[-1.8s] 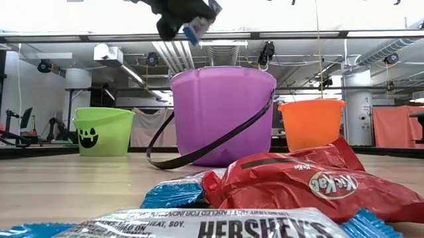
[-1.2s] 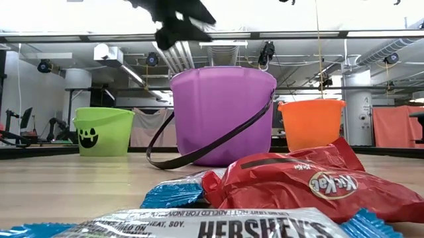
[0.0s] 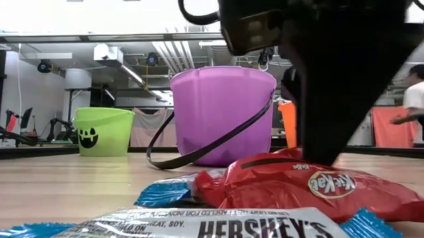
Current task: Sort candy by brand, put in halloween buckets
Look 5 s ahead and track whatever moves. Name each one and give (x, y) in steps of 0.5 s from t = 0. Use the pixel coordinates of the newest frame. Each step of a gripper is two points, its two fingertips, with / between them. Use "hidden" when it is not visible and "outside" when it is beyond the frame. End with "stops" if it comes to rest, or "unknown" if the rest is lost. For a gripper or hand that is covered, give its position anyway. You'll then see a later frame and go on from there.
red KitKat bar: (268, 173) (237, 73) hidden hidden hidden (122, 70) hidden hidden hidden hidden hidden
silver and blue Hershey's bar: (184, 188) (185, 175) (185, 175) (185, 175) (185, 175) (185, 175) (185, 175) (185, 175) (185, 175) (178, 174) (170, 173)
robot's left gripper: outside outside outside outside outside (128, 62)/(129, 62) (104, 103)/(108, 104) (118, 83)/(125, 78) (119, 13)/outside outside outside
robot's right gripper: (314, 170)/(308, 170) (283, 79)/(283, 80) outside outside outside outside outside/(237, 9) (260, 9)/(273, 28) (256, 84)/(278, 101) (202, 171)/(230, 172) (184, 162)/(217, 164)

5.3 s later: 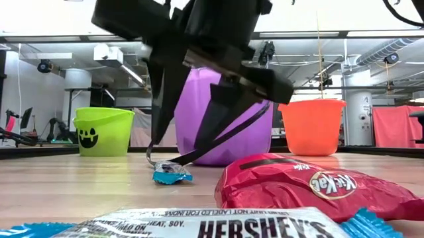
silver and blue Hershey's bar: (172, 173) (172, 173) (178, 173) (188, 161) (203, 94) (212, 9) hidden hidden hidden hidden hidden
robot's right gripper: (164, 137)/(199, 144) (164, 158)/(202, 165) (164, 178)/(197, 181) (191, 189)/(197, 189) (195, 46)/(201, 52) (222, 31)/(226, 35) (225, 46)/(238, 56) (223, 45)/(238, 57) (222, 45)/(237, 57) (232, 47)/(245, 57) (263, 30)/(271, 38)

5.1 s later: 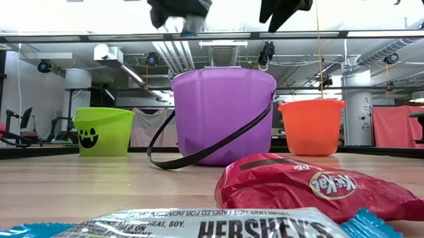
robot's left gripper: (205, 13)/(206, 12) (226, 56)/(229, 52) (194, 23)/(195, 14) outside outside outside outside outside outside outside outside
robot's right gripper: (264, 25)/(272, 34) (269, 10)/(275, 20) outside/(304, 6) outside/(349, 23) (360, 109)/(314, 128) (344, 194)/(311, 187) (325, 113)/(323, 115) outside outside outside outside

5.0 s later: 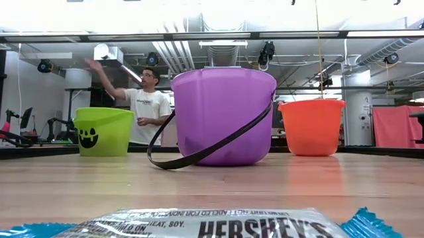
red KitKat bar: hidden (102, 89) (107, 100) hidden hidden hidden hidden hidden hidden hidden hidden
silver and blue Hershey's bar: (211, 225) (211, 225) (211, 225) (211, 225) (211, 225) (211, 225) (204, 217) (193, 203) (182, 189) (156, 31) (187, 1)
robot's left gripper: outside (106, 84)/(107, 84) (109, 96)/(111, 97) (110, 87)/(116, 87) (121, 14)/outside outside outside outside outside outside outside
robot's right gripper: outside (207, 7)/(215, 15) (208, 8)/(215, 17) (219, 2)/(227, 17) outside (256, 44)/(253, 102) outside/(270, 237) outside (271, 211)/(270, 210) (226, 23)/(226, 23) (223, 17)/(224, 17)

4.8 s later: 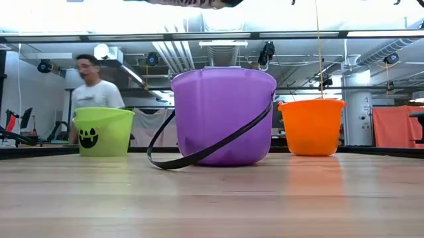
robot's left gripper: outside outside outside outside outside (114, 67)/(114, 57) stops
robot's right gripper: (230, 9)/(230, 10) (228, 59)/(230, 60) (194, 19)/(202, 26) (227, 26)/(228, 30) (283, 34)/(283, 34) (324, 38)/(324, 38) (320, 63)/(320, 63) (319, 70)/(319, 70) stops

